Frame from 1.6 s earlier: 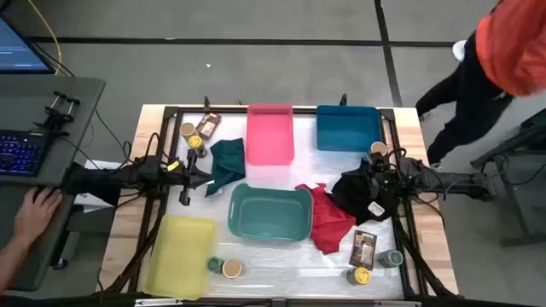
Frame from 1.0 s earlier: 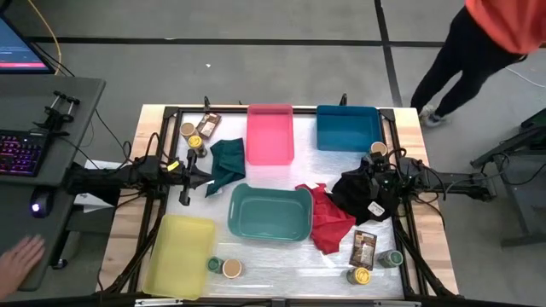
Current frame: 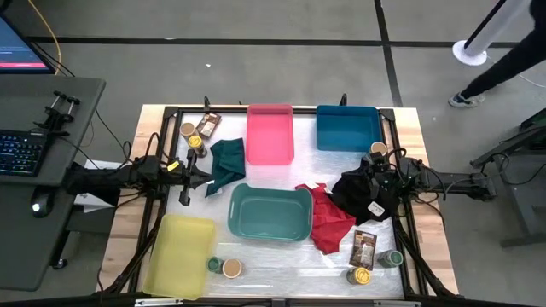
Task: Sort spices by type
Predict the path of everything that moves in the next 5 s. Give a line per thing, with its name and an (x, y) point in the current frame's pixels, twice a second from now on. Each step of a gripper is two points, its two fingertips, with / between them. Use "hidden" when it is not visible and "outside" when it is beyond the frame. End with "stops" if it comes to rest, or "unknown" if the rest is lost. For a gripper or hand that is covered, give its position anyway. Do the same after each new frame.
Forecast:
robot's left gripper: (215, 179)/(215, 179) (215, 179)/(215, 179) (215, 179)/(215, 179) (215, 179)/(215, 179) (215, 179)/(215, 179) (215, 179)/(215, 179) (190, 131)/(190, 131) (179, 121)/(179, 121) (176, 128)/(176, 128) (184, 140)/(184, 140) (213, 151)/(213, 151)

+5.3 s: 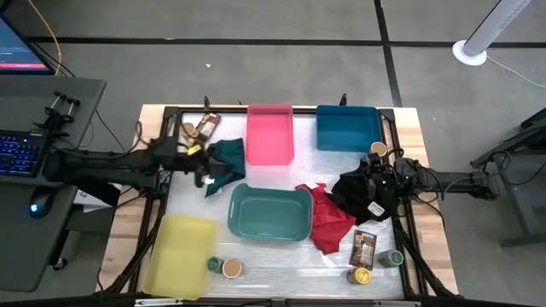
robot's left gripper: (237, 166)/(237, 166) (238, 145)/(240, 148) (223, 137)/(233, 140) (193, 140)/(206, 146) (190, 135)/(202, 141) (194, 135)/(194, 135) (193, 137)/(193, 137) (194, 140)/(194, 140) (194, 156)/(194, 156) (199, 153)/(199, 153) (193, 160)/(200, 159)

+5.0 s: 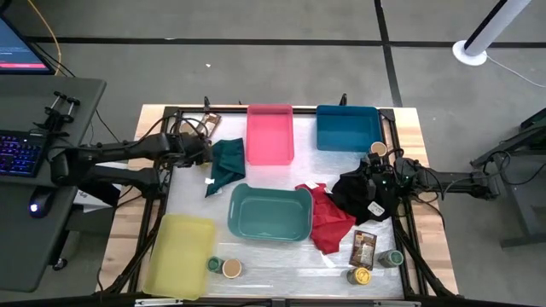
yellow-lidded spice jar: (203, 154) (203, 156) (203, 156) (203, 156) (204, 155) (205, 152) (213, 138) (226, 132) (246, 135) (267, 138) (263, 136)
robot's left gripper: (193, 160)/(200, 159) (200, 155)/(207, 155) (196, 154)/(206, 155) (193, 154)/(207, 155) (195, 156)/(210, 156) (201, 157)/(209, 157) (204, 146)/(212, 148) (229, 138)/(235, 143) (258, 144)/(261, 150) (262, 139)/(264, 147) (253, 137)/(255, 146)
robot's right gripper: (340, 176)/(340, 176) (340, 176)/(340, 176) (340, 176)/(340, 176) (340, 176)/(340, 176) (340, 176)/(340, 176) (340, 176)/(340, 176) (340, 176)/(340, 176) (340, 176)/(340, 176) (347, 150)/(347, 150) (341, 127)/(341, 127) (295, 134)/(301, 127)

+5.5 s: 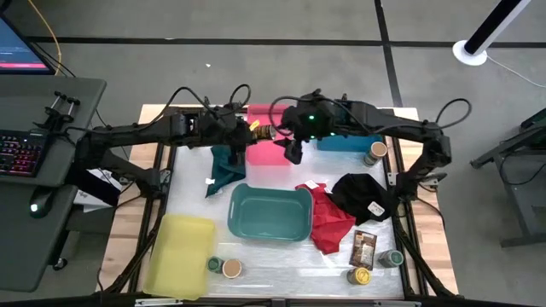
yellow-lidded spice jar: (259, 133) (250, 129) (247, 128) (247, 128) (248, 127) (250, 125) (252, 127) (257, 122) (279, 119) (267, 111) (252, 83)
robot's left gripper: (254, 129)/(255, 139) (241, 123)/(243, 134) (239, 123)/(240, 133) (240, 123)/(241, 133) (244, 124)/(246, 135) (245, 121)/(247, 133) (247, 122)/(248, 133) (248, 117)/(250, 133) (231, 107)/(236, 127) (234, 116)/(237, 126) (227, 87)/(227, 95)
robot's right gripper: (274, 141)/(279, 128) (271, 139)/(275, 124) (270, 132)/(275, 118) (267, 137)/(274, 113) (265, 138)/(274, 117) (253, 138)/(259, 116) (250, 139)/(255, 120) (252, 133)/(255, 121) (280, 121)/(284, 109) (267, 123)/(271, 112) (255, 82)/(260, 73)

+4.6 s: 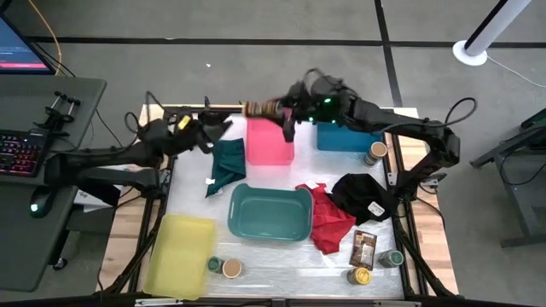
yellow-lidded spice jar: (262, 109) (249, 77) (246, 82) (242, 89) (242, 93) (228, 123) (218, 163) (209, 202) (202, 233) (202, 230) (200, 228)
robot's left gripper: (230, 111)/(231, 119) (233, 84)/(233, 93) (245, 76)/(244, 87) (242, 72)/(240, 83) (241, 69)/(241, 75) (227, 127)/(229, 136) (204, 208)/(203, 220) (202, 221)/(202, 232) (210, 230)/(212, 242) (209, 222)/(211, 236) (205, 220)/(206, 235)
robot's right gripper: (263, 113)/(267, 102) (253, 84)/(258, 74) (249, 95)/(253, 85) (248, 98)/(251, 88) (252, 90)/(259, 75) (277, 82)/(288, 65) (280, 91)/(291, 76) (274, 112)/(284, 98) (272, 129)/(281, 114) stops

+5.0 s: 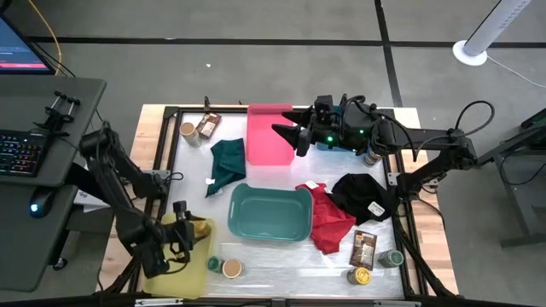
robot's left gripper: (205, 220)/(206, 235) (210, 186)/(215, 200) (238, 153)/(243, 163) (226, 127)/(236, 130) (189, 117)/(202, 121) (179, 114)/(193, 118) (175, 124)/(194, 129) (174, 122)/(193, 124) (179, 131)/(197, 132) (184, 130)/(196, 131) (208, 93)/(220, 97)
robot's right gripper: (273, 125)/(282, 114) (273, 126)/(282, 115) (278, 144)/(289, 132) (299, 152)/(310, 136) (295, 145)/(306, 133) (293, 144)/(305, 132) (294, 145)/(305, 132) (294, 145)/(305, 132) (293, 144)/(305, 133) (293, 149)/(304, 137) (299, 148)/(310, 136)

